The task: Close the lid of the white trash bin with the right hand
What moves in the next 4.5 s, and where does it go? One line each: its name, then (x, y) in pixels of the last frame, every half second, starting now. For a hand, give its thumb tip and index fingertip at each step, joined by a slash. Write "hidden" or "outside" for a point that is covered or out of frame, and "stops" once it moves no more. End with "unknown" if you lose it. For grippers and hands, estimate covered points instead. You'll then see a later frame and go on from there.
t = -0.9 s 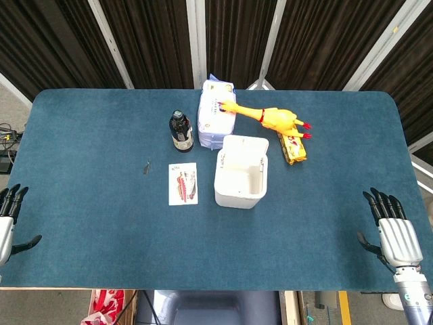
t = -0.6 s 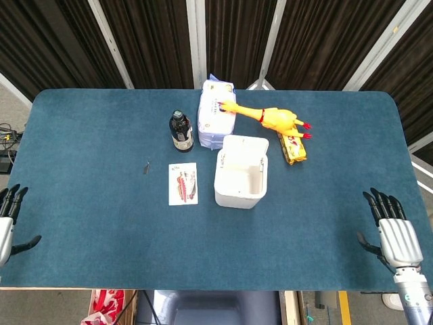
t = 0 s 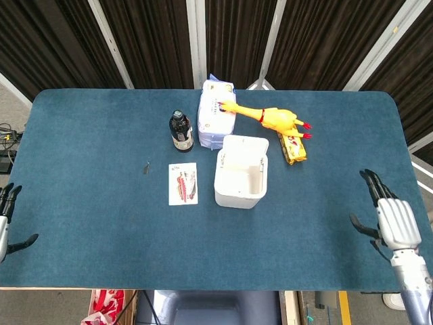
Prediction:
white trash bin with hinged lid: (242, 172) (242, 172) (242, 172) (242, 172) (239, 175) (239, 181) stops
left robot hand: (37, 235)/(21, 186) (40, 235)/(25, 186) (41, 234)/(27, 185) (42, 234)/(29, 184) (43, 234)/(31, 185) (44, 234)/(32, 185) (45, 235)/(33, 186) (46, 235)/(33, 186) (45, 235)/(31, 186) (44, 235)/(30, 186)
right robot hand: (351, 216)/(361, 172) (337, 170)/(334, 139) (302, 153)/(295, 124) (275, 159)/(267, 132) (265, 167)/(253, 145) (258, 187)/(243, 174) (256, 198)/(241, 186) (259, 194)/(244, 180) (286, 183)/(276, 157) (331, 210)/(332, 167)

